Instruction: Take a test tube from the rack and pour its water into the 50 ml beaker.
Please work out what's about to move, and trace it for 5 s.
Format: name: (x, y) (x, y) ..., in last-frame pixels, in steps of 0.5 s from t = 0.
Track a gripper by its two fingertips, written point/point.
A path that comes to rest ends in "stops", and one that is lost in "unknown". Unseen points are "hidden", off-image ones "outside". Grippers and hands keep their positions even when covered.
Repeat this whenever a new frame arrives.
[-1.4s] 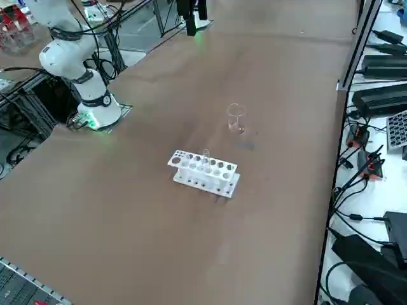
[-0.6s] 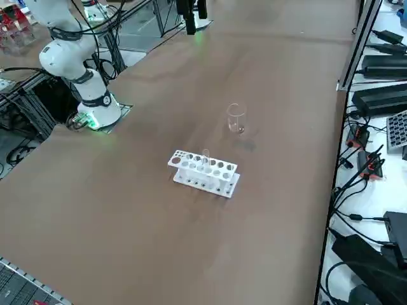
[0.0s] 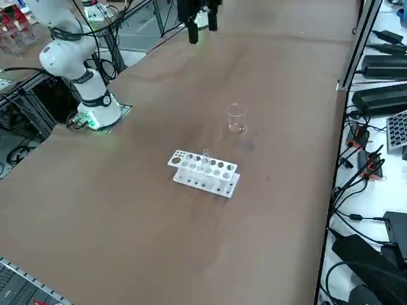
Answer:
gripper: (193, 43)/(212, 31) (204, 60)/(226, 54) (209, 75)/(232, 78) (209, 95)/(233, 102) (210, 117)/(235, 125) (205, 132)/(231, 140) (200, 141)/(225, 148) (200, 146)/(224, 153) (197, 153)/(220, 159) (197, 159)/(219, 165) (198, 162)/(216, 167)

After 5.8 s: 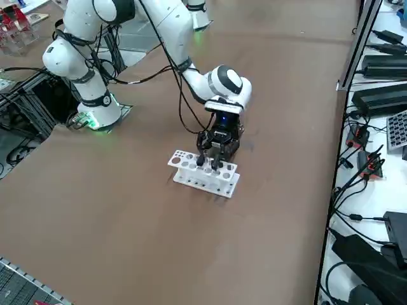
clear glass test tube: (207, 165) (208, 163) (209, 161) (215, 146) (226, 119) (238, 92) (240, 75) (240, 72) (240, 79) (241, 82) (242, 85)
gripper: (201, 165)/(212, 168) (204, 166)/(210, 168) (205, 163)/(210, 164) (208, 150)/(213, 152) (218, 120)/(224, 121) (232, 87)/(239, 88) (235, 71)/(241, 72) (234, 79)/(239, 81) (236, 85)/(241, 87) (241, 85)/(246, 87) (242, 87)/(247, 88)

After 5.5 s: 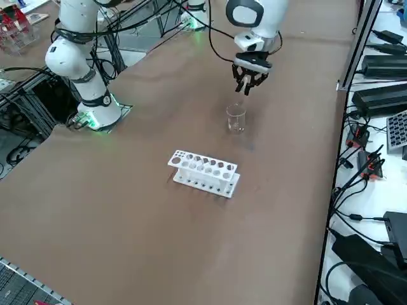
clear glass test tube: (244, 88) (241, 92) (239, 94) (238, 94) (237, 95) (235, 95) (235, 95) (235, 95) (236, 95) (234, 96) (228, 97)
gripper: (240, 92)/(244, 93) (237, 94)/(241, 96) (234, 94)/(238, 96) (233, 94)/(238, 95) (233, 94)/(237, 95) (232, 93)/(237, 94) (231, 94)/(236, 95) (232, 93)/(236, 94) (232, 94)/(236, 95) (231, 96)/(236, 98) (221, 96)/(226, 98)

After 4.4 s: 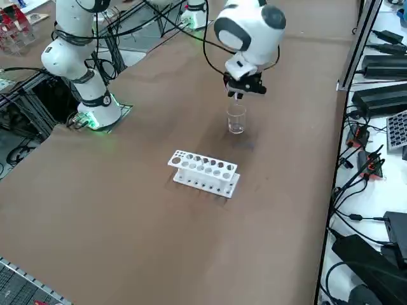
clear glass test tube: (236, 96) (230, 95) (224, 106) (219, 116) (215, 127) (212, 139) (211, 143) (210, 146) (209, 147) (208, 150) (207, 154)
gripper: (232, 96)/(236, 97) (225, 97)/(229, 99) (213, 98)/(218, 101) (209, 110)/(214, 112) (207, 122)/(212, 124) (203, 134)/(207, 137) (203, 138)/(208, 141) (202, 142)/(207, 144) (201, 144)/(206, 146) (200, 145)/(205, 147) (199, 148)/(204, 151)

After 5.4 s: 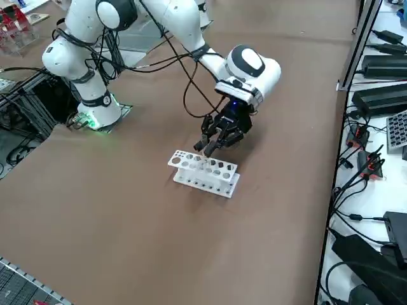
clear glass test tube: (206, 156) (205, 159) (205, 161) (205, 162) (205, 162) (206, 163) stops
gripper: (199, 151)/(203, 154) (198, 154)/(203, 157) (198, 156)/(202, 159) (198, 157)/(202, 159) (198, 157)/(202, 160) (197, 158)/(202, 161) (192, 153)/(208, 163) (192, 146)/(214, 161) (197, 127)/(222, 144) (199, 98)/(224, 115) (202, 80)/(224, 88)

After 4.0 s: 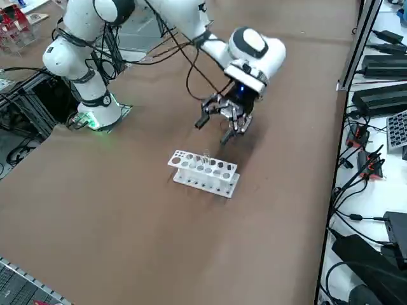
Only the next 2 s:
gripper: (197, 127)/(222, 144) (199, 98)/(224, 115) (202, 80)/(224, 88) (205, 66)/(222, 60) (205, 54)/(219, 39)

